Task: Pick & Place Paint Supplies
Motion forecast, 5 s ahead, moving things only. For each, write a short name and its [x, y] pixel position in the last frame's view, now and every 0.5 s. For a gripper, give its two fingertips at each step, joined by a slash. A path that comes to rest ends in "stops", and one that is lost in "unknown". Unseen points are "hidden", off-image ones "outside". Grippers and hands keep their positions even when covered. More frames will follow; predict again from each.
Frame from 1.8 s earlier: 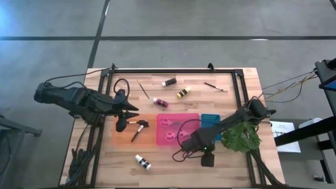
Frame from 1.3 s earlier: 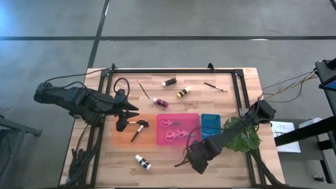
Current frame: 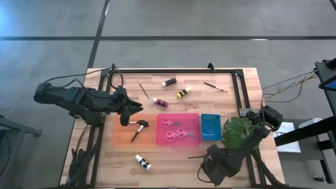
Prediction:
thin dark paintbrush: [200, 156] [200, 156] [198, 156] [197, 156] [196, 156] [195, 154] [185, 170] [163, 145] [143, 134] [135, 135] [135, 133]
robot's left gripper: [142, 105]/[143, 109] [142, 105]/[143, 109] [142, 105]/[143, 109] [142, 105]/[143, 109] [142, 105]/[143, 109] [142, 105]/[143, 109] [142, 105]/[143, 108] [140, 107]/[141, 111] [138, 107]/[139, 111] [132, 100]/[133, 105] [131, 99]/[132, 103]
robot's right gripper: [210, 160]/[215, 156] [209, 160]/[214, 156] [207, 159]/[212, 155] [205, 159]/[210, 155] [206, 160]/[210, 156] [207, 163]/[207, 163] [198, 175]/[198, 175] [178, 148]/[178, 148] [160, 134]/[160, 134] [151, 132]/[151, 132] [148, 130]/[148, 129]

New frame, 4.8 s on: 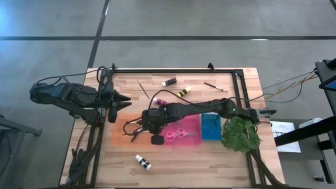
thin dark paintbrush: [134, 134] [136, 131] [136, 125] stops
black paintbrush with silver ferrule: [216, 87] [216, 87] [216, 87] [216, 87] [216, 87] [216, 87] [215, 88] [215, 88] [215, 88] [215, 88] [207, 94]
robot's left gripper: [131, 99]/[132, 103] [131, 99]/[132, 103] [131, 97]/[132, 102] [130, 92]/[132, 97] [130, 91]/[132, 95] [133, 90]/[135, 94] [134, 91]/[136, 95] [134, 92]/[136, 96] stops
robot's right gripper: [150, 131]/[150, 131] [148, 125]/[149, 120] [181, 97]/[183, 91] [215, 87]/[218, 83] [224, 89]/[226, 85] [220, 90]/[222, 86] [222, 94]/[224, 92] [221, 90]/[223, 89] [221, 92]/[222, 90] [221, 93]/[221, 92] [217, 96]/[217, 96]

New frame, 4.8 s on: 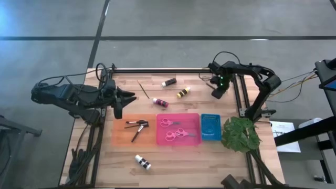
black paintbrush with silver ferrule: [216, 89] [194, 102] [169, 108] [143, 114] [138, 116] [134, 126] [130, 135] stops
robot's left gripper: [135, 94]/[137, 98] [132, 91]/[133, 95] [128, 87]/[130, 91] [120, 80]/[122, 85] [117, 80]/[119, 84] [118, 80]/[119, 84] [126, 77]/[129, 81] [135, 59]/[138, 58] [133, 76]/[136, 75] [136, 82]/[139, 79] [137, 84]/[140, 82]
robot's right gripper: [221, 94]/[221, 94] [199, 106]/[199, 106] [159, 115]/[159, 115] [137, 129]/[137, 129] [140, 132]/[140, 132] [138, 133]/[139, 129] [155, 100]/[158, 94] [173, 97]/[176, 91] [183, 96]/[186, 91] [185, 95]/[188, 91] [186, 96]/[189, 92]

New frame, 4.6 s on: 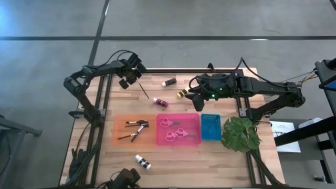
thin green paintbrush: [143, 89] [144, 90] [144, 91] [144, 91] [144, 96] [138, 112] [129, 127] [129, 127] [134, 126] stops
robot's left gripper: [136, 81]/[139, 79] [138, 85]/[140, 83] [139, 87]/[139, 86] [141, 87]/[141, 87] [146, 86]/[146, 86] [147, 105]/[147, 105] [142, 123]/[142, 123] [141, 123]/[141, 124] [141, 122]/[141, 126] [144, 117]/[143, 122] [160, 80]/[161, 86]

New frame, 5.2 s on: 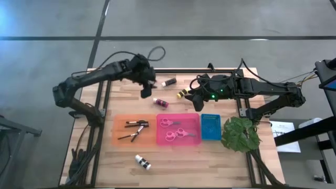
magenta paint bottle: [161, 102] [161, 102] [161, 102] [161, 102] [161, 102] [161, 102] [161, 102] [161, 102] [159, 101] [148, 94] [128, 97]
robot's left gripper: [157, 83]/[157, 88] [155, 96]/[154, 101] [153, 98]/[152, 103] [152, 98]/[151, 103] [153, 98]/[152, 103] [154, 97]/[153, 102] [154, 99]/[153, 104] [157, 98]/[156, 103] [155, 99]/[154, 103] [142, 91]/[141, 94] [122, 93]/[122, 97]

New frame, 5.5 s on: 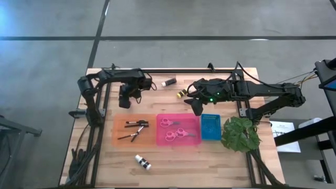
black paintbrush with silver ferrule: [130, 135] [130, 135] [130, 135] [130, 135] [130, 135] [130, 135] [129, 135] [128, 133] [128, 127] stops
magenta paint bottle: hidden hidden [121, 102] [121, 102] [121, 102] [121, 102] [122, 101] [131, 97] [155, 91] [160, 104] [161, 109]
robot's left gripper: [119, 96]/[119, 100] [120, 97]/[119, 101] [123, 93]/[123, 100] [129, 93]/[137, 93] [125, 102]/[129, 96] [122, 105]/[127, 99] [123, 107]/[128, 101] [132, 101]/[134, 99] [153, 98]/[155, 100] [156, 112]/[156, 115] [156, 118]/[155, 120]
robot's right gripper: [184, 101]/[187, 96] [184, 101]/[187, 96] [184, 101]/[187, 96] [185, 103]/[187, 98] [185, 104]/[187, 100] [185, 105]/[187, 100] [185, 105]/[187, 100] [185, 104]/[187, 100] [183, 109]/[182, 102] [179, 106]/[177, 98] [168, 112]/[164, 104]

